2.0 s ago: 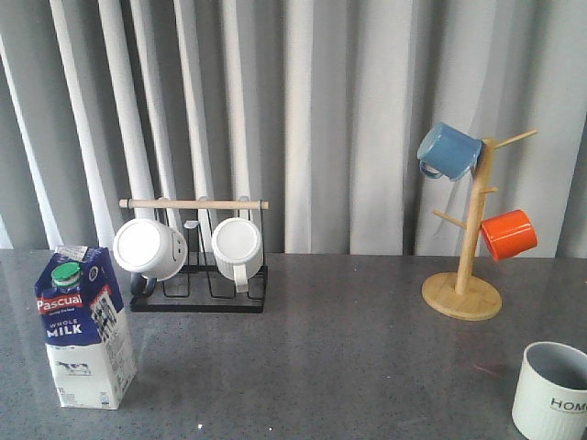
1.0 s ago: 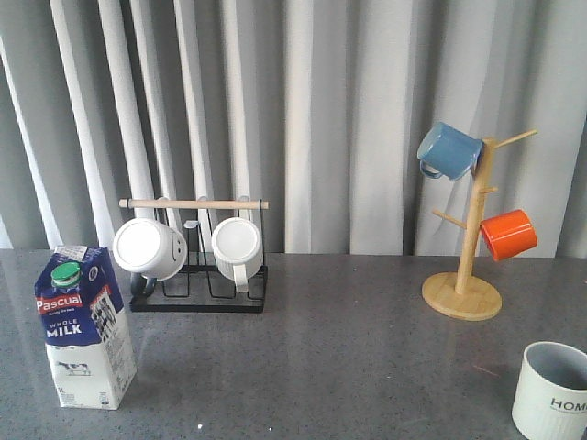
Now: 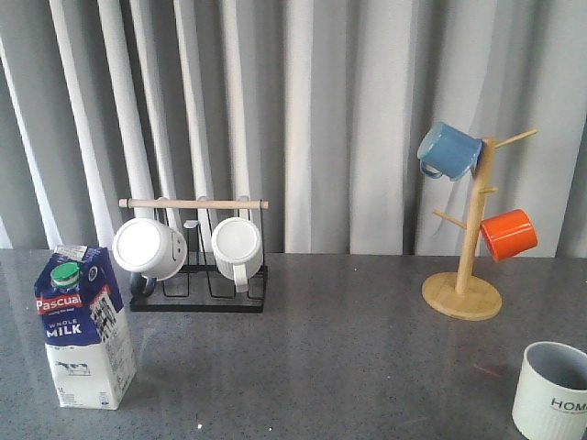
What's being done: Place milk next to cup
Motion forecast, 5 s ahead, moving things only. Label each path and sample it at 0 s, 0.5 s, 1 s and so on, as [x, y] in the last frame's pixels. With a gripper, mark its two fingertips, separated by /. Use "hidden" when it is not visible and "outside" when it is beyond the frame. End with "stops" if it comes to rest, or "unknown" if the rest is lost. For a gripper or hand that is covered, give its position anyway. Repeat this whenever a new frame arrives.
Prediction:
white HOME mug: [559, 392] [559, 392] [559, 392] [559, 392] [559, 392] [559, 392] [559, 392] [562, 394] [461, 343] [349, 350] [350, 364]
robot's right gripper: outside outside outside outside outside outside outside outside [510, 325]/[513, 325] [386, 330]/[389, 330] [389, 353]/[392, 353]

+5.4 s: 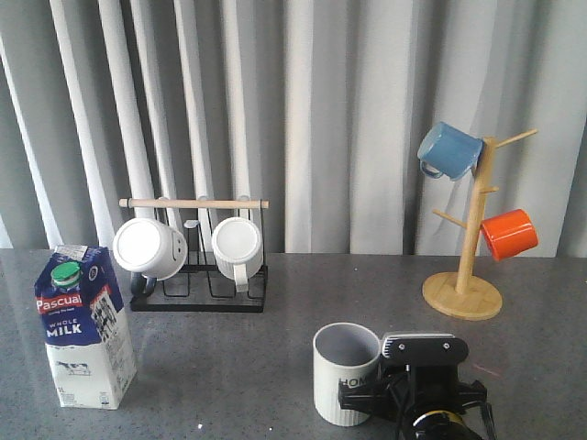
blue and white milk carton: [86, 328] [86, 328] [86, 328] [86, 328] [86, 328] [86, 328] [86, 328] [86, 328] [86, 326] [80, 306] [51, 246]
robot's left gripper: outside outside outside outside outside outside outside/[8, 204] [35, 261]/[95, 257] [61, 291]/[110, 287] [64, 264]/[90, 262] outside/[27, 170]
robot's right gripper: [384, 358]/[394, 358] [400, 369]/[419, 366] [529, 285]/[554, 280] outside outside stops

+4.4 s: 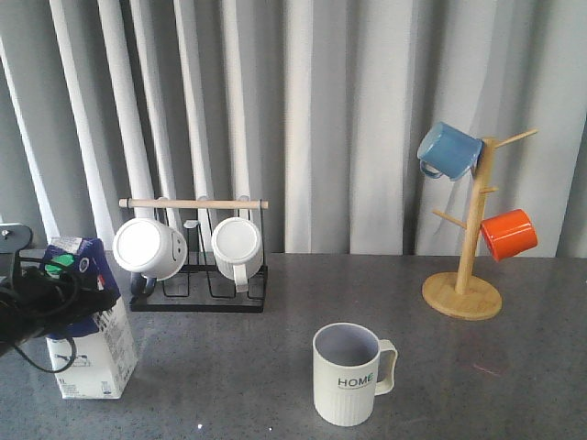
blue and white milk carton: [86, 319] [57, 258] [41, 213] [84, 228] [184, 296] [255, 357] [263, 354] [267, 345] stops
robot's left gripper: [70, 277]/[96, 275] [4, 182]/[36, 179] outside/[16, 165] [37, 193]/[64, 182] [153, 264]/[185, 264] [244, 314]/[274, 314] [257, 313]/[285, 312] [256, 310]/[284, 309] [256, 310]/[284, 309] [256, 310]/[284, 309] [250, 311]/[289, 310]

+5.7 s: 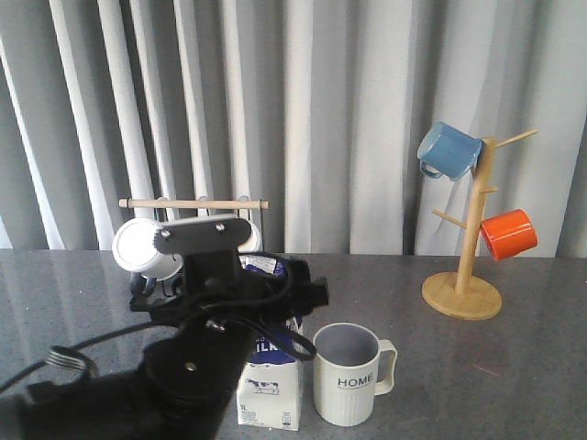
robot's left gripper: [228, 270]/[285, 262] [185, 151]/[185, 151] [314, 83]/[314, 83] [187, 289]/[187, 289] outside outside outside stops

